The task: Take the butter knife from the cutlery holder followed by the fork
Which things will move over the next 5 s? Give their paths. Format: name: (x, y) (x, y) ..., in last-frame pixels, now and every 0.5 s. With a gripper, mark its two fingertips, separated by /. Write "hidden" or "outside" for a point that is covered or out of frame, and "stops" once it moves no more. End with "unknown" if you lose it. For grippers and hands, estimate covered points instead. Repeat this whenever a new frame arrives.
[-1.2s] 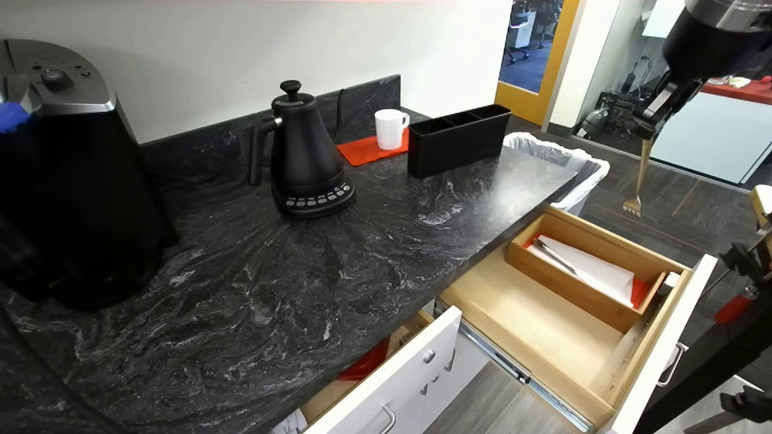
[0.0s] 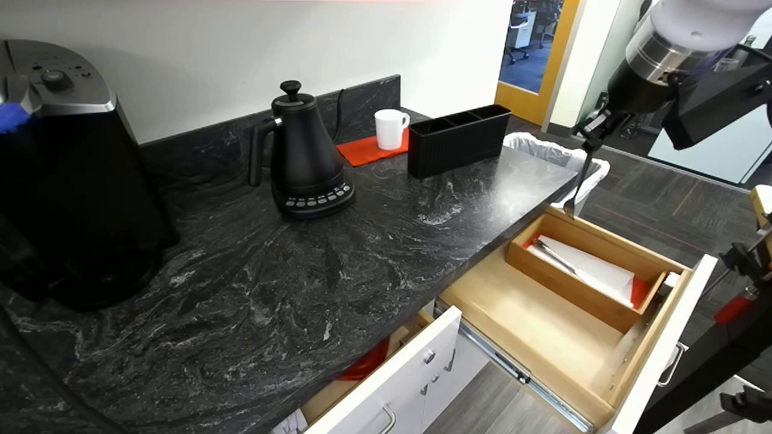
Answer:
silver fork: (579, 184) (583, 201) (587, 217) (590, 233) (580, 232) (570, 231) (568, 230) (590, 236) (606, 240) (608, 242) (619, 247)
gripper: (588, 148)/(587, 149) (588, 160)/(587, 160) (594, 173)/(592, 174) (604, 198)/(602, 198) (603, 201)/(601, 201) (588, 200)/(586, 200) (577, 190)/(575, 191) (601, 198)/(599, 199) (610, 198)/(609, 198) (610, 200)/(608, 200) (621, 208)/(619, 209)

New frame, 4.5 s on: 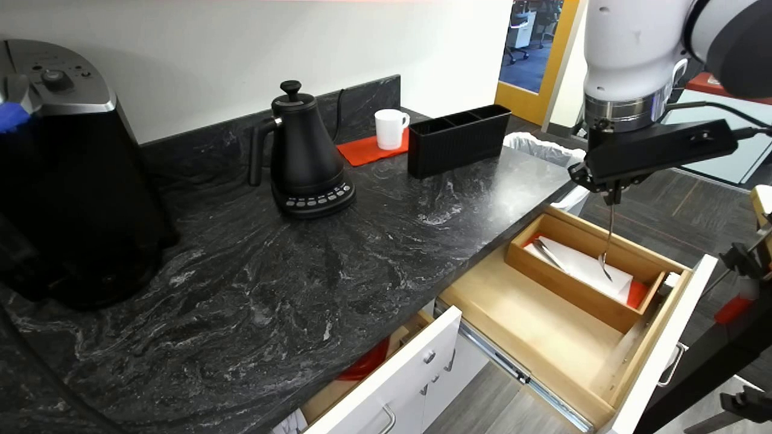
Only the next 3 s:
silver fork: (608, 242) (620, 247) (622, 248) (590, 255) (583, 260) stops
gripper: (611, 200)/(609, 201) (621, 208)/(620, 209) (623, 209)/(621, 209) (636, 206)/(609, 212) (649, 200)/(595, 212) stops

